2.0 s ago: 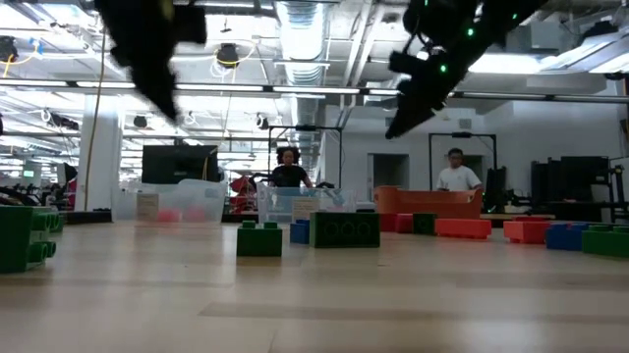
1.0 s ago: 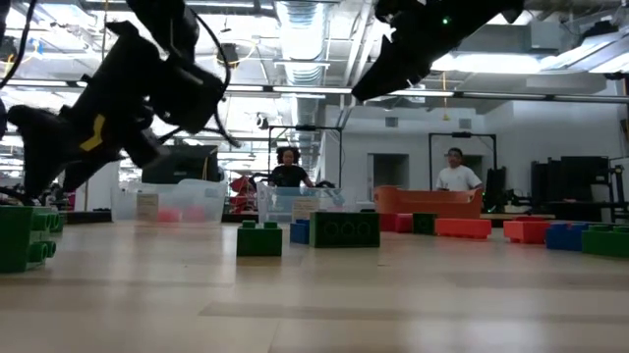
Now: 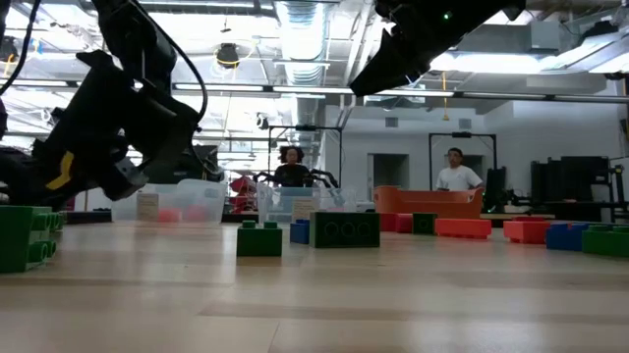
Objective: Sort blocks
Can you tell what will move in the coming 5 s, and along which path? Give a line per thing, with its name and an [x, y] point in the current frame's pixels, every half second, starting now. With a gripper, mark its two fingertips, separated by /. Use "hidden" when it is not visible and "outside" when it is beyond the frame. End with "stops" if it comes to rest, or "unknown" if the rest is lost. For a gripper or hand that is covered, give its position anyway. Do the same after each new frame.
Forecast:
small green block: hidden [149, 163] [178, 106] [240, 95] [288, 64] [298, 32] [311, 30] [326, 16] [329, 4] hidden hidden
robot's left gripper: [35, 216]/[17, 221] [137, 172]/[131, 175] [177, 115]/[174, 110] [241, 107]/[240, 106] [294, 74]/[299, 63] [301, 45]/[307, 26] [314, 42]/[319, 24] [337, 18]/outside outside stops
robot's right gripper: [353, 90]/[358, 95] [382, 107]/[387, 105] [434, 51]/[435, 57] [425, 84]/[429, 82] [394, 26]/[402, 38] outside/[411, 20] outside outside outside outside outside

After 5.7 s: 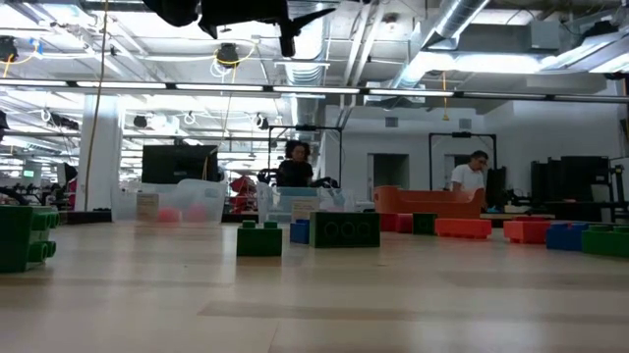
dark red block: [532, 225] [532, 225] [532, 225] [532, 225] [532, 225] [532, 225] [532, 225] [529, 223] [526, 224] [472, 167] [404, 95]
robot's left gripper: [335, 10]/outside [304, 75]/[312, 43] [296, 77]/[303, 45] [276, 58]/[281, 25] [266, 76]/[275, 47] [262, 92]/[279, 67] [269, 69]/[281, 45] [257, 73]/[266, 52] [257, 72]/[266, 52] [255, 74]/[265, 53] [278, 59]/[278, 26]
robot's right gripper: outside [435, 10]/[433, 28] outside outside outside [551, 141]/[586, 151] [503, 188]/[541, 196] [503, 213]/[549, 218] [499, 225]/[542, 227] [509, 234]/[527, 235] [376, 90]/[382, 100]

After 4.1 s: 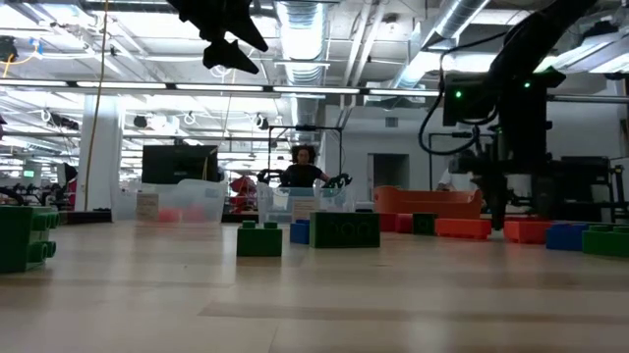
dark red block: [526, 225] [458, 153] [391, 81] [323, 9] [309, 13] [298, 18] [294, 71] [290, 134] [290, 194] [294, 216] [294, 216]
robot's left gripper: [257, 72]/[266, 52] [253, 73]/[261, 52] [288, 56]/[287, 22] [306, 40]/[301, 3] [313, 34]/[312, 7] [312, 29]/[312, 14] [306, 44]/[307, 29] [295, 171]/[302, 164] [280, 193]/[295, 189] [285, 110]/[294, 102] [240, 73]/[248, 59]
robot's right gripper: [499, 230]/[542, 232] [495, 222]/[510, 224] [364, 62]/[369, 74] outside/[318, 10] outside/[292, 4] outside/[293, 12] outside/[321, 27] [356, 8]/[369, 33] [350, 6]/[364, 32] [393, 97]/[408, 111] [422, 167]/[438, 173]

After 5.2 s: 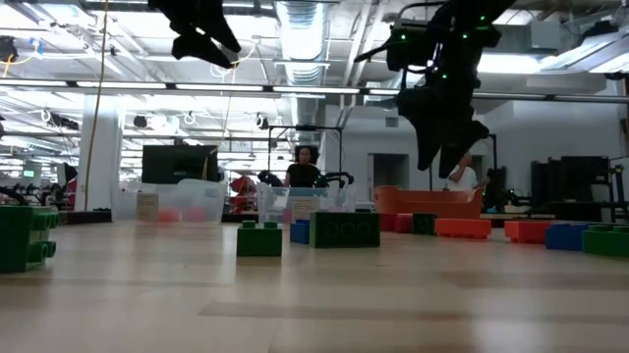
small green block: [424, 224] [421, 224] [417, 225] [411, 224] [407, 224] [409, 196] [460, 132] [555, 34] hidden hidden hidden
robot's left gripper: [231, 67]/[239, 53] [232, 68]/[240, 53] [231, 68]/[240, 53] [231, 68]/[239, 54] [230, 69]/[238, 55] [230, 69]/[237, 55] [230, 69]/[237, 54] [249, 61]/[255, 41] [242, 54]/[246, 34] [241, 41]/[245, 22] [234, 50]/[238, 32]
robot's right gripper: [422, 171]/[441, 177] [425, 214]/[447, 214] [408, 219]/[430, 218] [394, 218]/[416, 218] [400, 223]/[415, 223] [403, 226]/[411, 226] [499, 116]/[506, 126] outside outside [573, 104]/[603, 122] [517, 196]/[513, 196]

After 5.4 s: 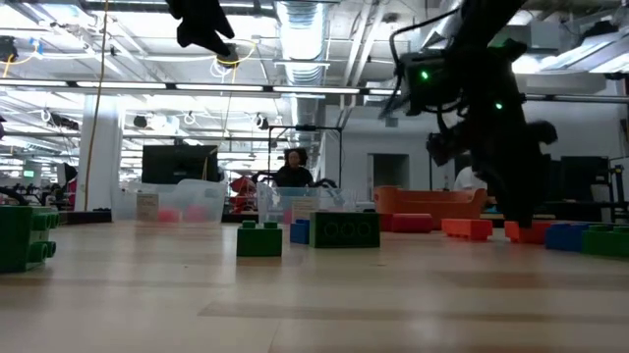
long orange block: [534, 232] [534, 232] [490, 180] [340, 6] hidden hidden [252, 27] [228, 102] [199, 196] [194, 215] [194, 215]
robot's left gripper: [228, 56]/[232, 40] [228, 56]/[231, 41] [222, 63]/[227, 49] [276, 43]/[274, 21] [303, 7]/outside outside [279, 27]/[281, 15] [200, 155]/[210, 152] [176, 185]/[185, 184] [150, 110]/[152, 100] [11, 128]/[2, 117]
robot's right gripper: [526, 226]/[514, 222] [541, 244]/[528, 238] [477, 182]/[477, 184] outside/[339, 2] outside outside outside outside/[335, 8] outside/[333, 2] [351, 31]/[360, 54] [352, 16]/[354, 38]

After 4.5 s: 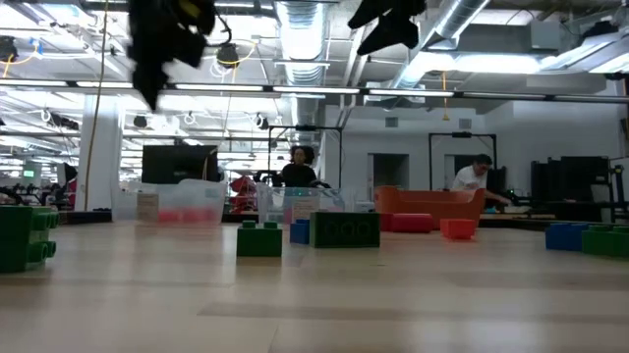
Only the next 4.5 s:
blue block: hidden hidden hidden hidden hidden [215, 128] [329, 46] [361, 23] [371, 18] [388, 52]
robot's left gripper: [150, 110]/[152, 100] [11, 128]/[2, 117] outside outside [1, 225]/outside [252, 120]/[261, 107] [329, 50]/[337, 36] [368, 26]/[376, 12] [376, 24]/[384, 9] [347, 51]/[367, 19]
robot's right gripper: [351, 31]/[360, 54] [352, 16]/[354, 38] outside/[351, 23] outside/[351, 24] [368, 10]/[367, 33] [376, 18]/[377, 41] [363, 17]/[372, 28] [368, 28]/[379, 36] [368, 27]/[376, 33] [384, 51]/[387, 53]

